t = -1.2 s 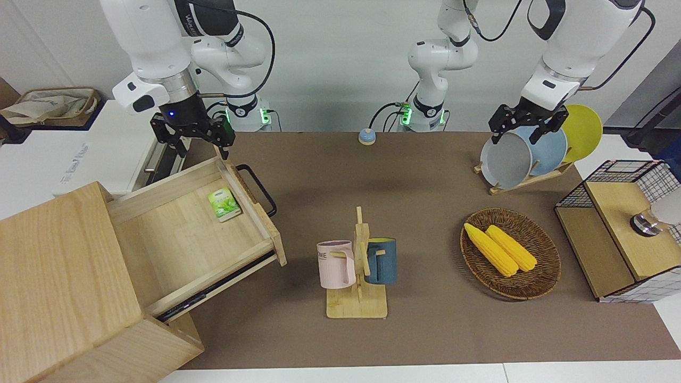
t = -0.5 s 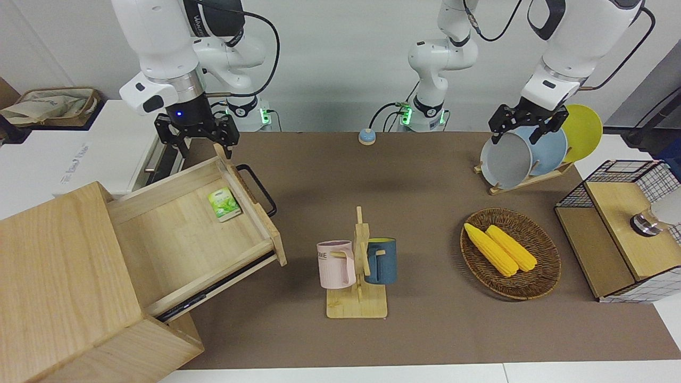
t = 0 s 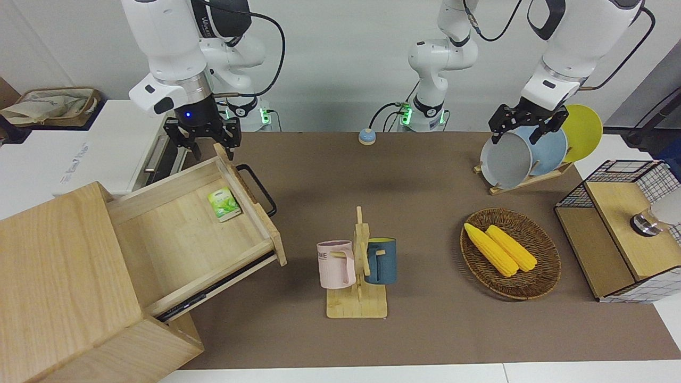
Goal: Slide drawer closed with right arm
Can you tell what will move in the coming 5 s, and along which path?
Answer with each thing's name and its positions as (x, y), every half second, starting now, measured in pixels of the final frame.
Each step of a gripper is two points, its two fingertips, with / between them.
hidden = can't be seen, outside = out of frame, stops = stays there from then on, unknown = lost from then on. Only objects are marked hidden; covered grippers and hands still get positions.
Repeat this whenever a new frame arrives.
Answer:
wooden drawer with black handle: (191, 233) (191, 233) (191, 233) (191, 233) (191, 233) (191, 233) (191, 233) (191, 233) (191, 233) (186, 236) (159, 251)
small green packet: (223, 203) (223, 203) (223, 203) (223, 203) (223, 203) (223, 203) (223, 203) (223, 203) (223, 203) (217, 207) (188, 221)
robot's right gripper: (200, 157)/(230, 157) (216, 158)/(216, 158) (223, 155)/(223, 155) (263, 145)/(263, 145) (293, 143)/(294, 143) (296, 157)/(297, 157) (296, 176)/(297, 177) (292, 190)/(292, 190) (282, 198)/(282, 198) (272, 206)/(272, 206) (245, 219)/(245, 220)

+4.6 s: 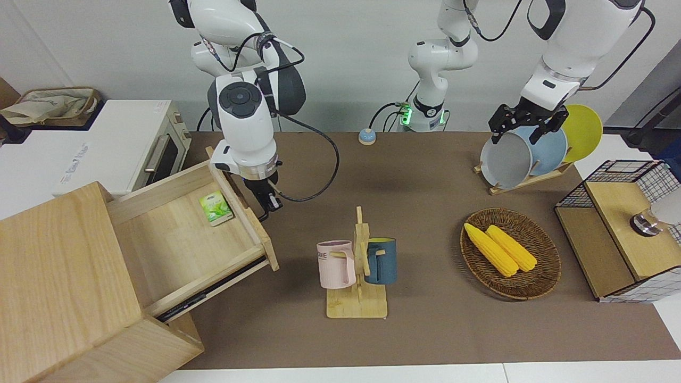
wooden drawer with black handle: (185, 237) (153, 255) (122, 272) (101, 284) (94, 287) (86, 291) stops
small green packet: (216, 207) (180, 225) (147, 241) (127, 251) hidden hidden hidden hidden hidden hidden hidden
robot's right gripper: (268, 208)/(268, 208) (239, 222)/(239, 222) (207, 234)/(207, 234) (181, 240)/(181, 240) (172, 243)/(172, 243) (182, 243)/(183, 243) (231, 227)/(232, 228) (253, 189)/(253, 189) (253, 162)/(254, 162) (237, 158)/(250, 159) (218, 154)/(255, 157)

